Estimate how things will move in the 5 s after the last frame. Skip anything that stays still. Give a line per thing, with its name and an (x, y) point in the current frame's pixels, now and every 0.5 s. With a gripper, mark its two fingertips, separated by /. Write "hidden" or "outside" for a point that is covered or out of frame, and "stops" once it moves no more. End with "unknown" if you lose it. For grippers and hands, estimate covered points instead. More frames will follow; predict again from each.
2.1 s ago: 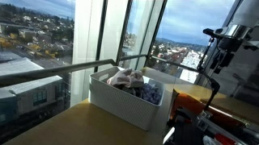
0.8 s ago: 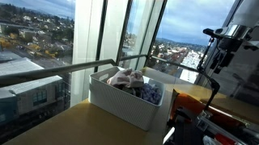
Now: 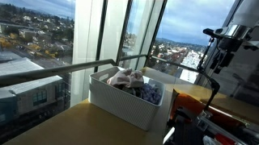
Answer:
pale pink cloth: (126, 79) (126, 79) (126, 79) (126, 79) (126, 79) (125, 79) (123, 81) (124, 84) (127, 83) (131, 72) hidden
purple checkered garment: (150, 94) (150, 94) (150, 94) (150, 94) (150, 94) (150, 94) (150, 95) (150, 96) (150, 95) (148, 89) (142, 74)
plush radish: (130, 91) (130, 91) (130, 91) (130, 91) (130, 91) (130, 91) (129, 92) hidden (133, 92) (138, 83) (151, 57)
gripper: (212, 69)/(216, 73) (212, 69)/(216, 73) (207, 67)/(211, 71) (186, 60)/(190, 65) (160, 58)/(163, 65) (140, 71)/(141, 80) (130, 83)/(130, 93) (134, 95)/(134, 104) (135, 96)/(136, 101) (142, 87)/(142, 87) (146, 60)/(146, 60)

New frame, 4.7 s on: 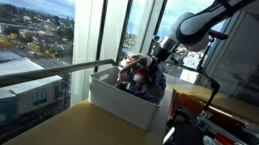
pale pink cloth: (134, 64) hidden hidden (37, 23) (78, 70) (97, 103) (98, 120) (90, 122) (89, 119) stops
purple checkered garment: (146, 85) (139, 64) (132, 44) (123, 88) (119, 112) (119, 127) (122, 136) (123, 135) (119, 132) stops
plush radish: (142, 77) (160, 39) (178, 2) (146, 40) (123, 89) (117, 119) (113, 137) (106, 139) (104, 141) stops
gripper: (144, 76)/(144, 76) (149, 41)/(149, 41) outside (128, 42)/(128, 42) (115, 90)/(115, 90) (119, 112)/(119, 112) (119, 135)/(119, 135) (114, 115)/(116, 125) (124, 76)/(128, 86) (141, 66)/(144, 73) (140, 72)/(141, 80)

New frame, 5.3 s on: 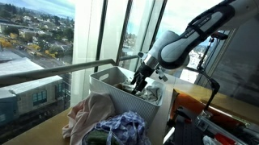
brown plush animal: (123, 90) (123, 91) (123, 91) (122, 75) (120, 56) (118, 38) (112, 44) (113, 93) (113, 116) (107, 113) (93, 112)
bright pink cloth: hidden hidden hidden hidden hidden (115, 83) (104, 117) (113, 133) (119, 142) (119, 138) (117, 132)
gripper: (132, 85)/(133, 93) (126, 97)/(127, 107) (125, 102)/(126, 110) (126, 100)/(126, 103) (127, 78)/(127, 78) (116, 61)/(116, 61) (112, 80)/(112, 80) (116, 113)/(116, 113) (116, 130)/(116, 130) (112, 118)/(115, 127) (113, 87)/(118, 103)

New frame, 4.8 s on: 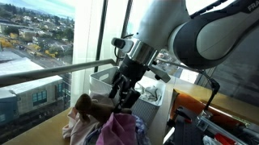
brown plush animal: (98, 110) (86, 116) stops
dark teal garment: hidden hidden (126, 92) (126, 92) (126, 92) (126, 93) (126, 92) (129, 90) (129, 86) (126, 71) (120, 46)
white terry towel: (130, 88) (130, 88) (130, 88) (130, 88) (130, 88) (130, 90) (131, 90) (135, 88) (137, 83) (133, 62) (128, 25)
white ribbed basket: (126, 98) (126, 98) (126, 98) (126, 98) (126, 98) (126, 98) (128, 97) (130, 96) (132, 96) stops
gripper: (111, 99)/(116, 112) (117, 81)/(124, 96) (127, 67)/(133, 79) (137, 62)/(140, 71) (128, 78)/(130, 87) (121, 88)/(123, 98) (123, 90)/(125, 96) (131, 88)/(132, 90) (136, 82)/(136, 83) (130, 60)/(131, 61) (131, 15)/(132, 15)

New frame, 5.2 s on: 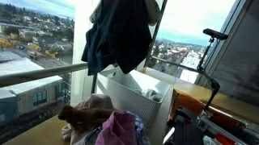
dark teal garment: (118, 36) (121, 78) (120, 109) (113, 128) (111, 133) (111, 131) (111, 133) stops
white terry towel: (125, 10) (125, 45) (121, 86) (112, 114) (109, 121) (109, 120) stops
white waffle-weave towel: (151, 96) hidden hidden hidden (151, 96) (151, 96) (151, 96) (151, 96) (151, 96) (150, 97) (146, 86)
gripper: outside (133, 27)/(135, 28) (132, 74)/(135, 76) (122, 106)/(124, 110) (119, 114)/(121, 118) (119, 88)/(125, 98) (130, 60)/(135, 69) (144, 72)/(148, 80) (148, 89)/(152, 97) (149, 96)/(153, 103) (146, 97)/(147, 99)

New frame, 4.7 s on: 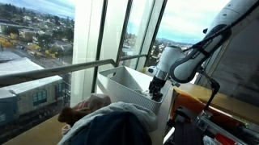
white waffle-weave towel: (150, 97) (144, 80) (138, 62) (133, 46) (134, 59) (137, 81) (143, 111) (141, 119) (137, 120) (129, 115) (128, 115)
gripper: (149, 97)/(152, 103) (142, 94)/(143, 94) (137, 58)/(137, 58) (140, 5)/(140, 5) outside (149, 37)/(149, 37) (160, 82)/(161, 83) (152, 101)/(153, 101) (123, 100)/(123, 100) (102, 94)/(102, 95) (95, 90)/(97, 95)

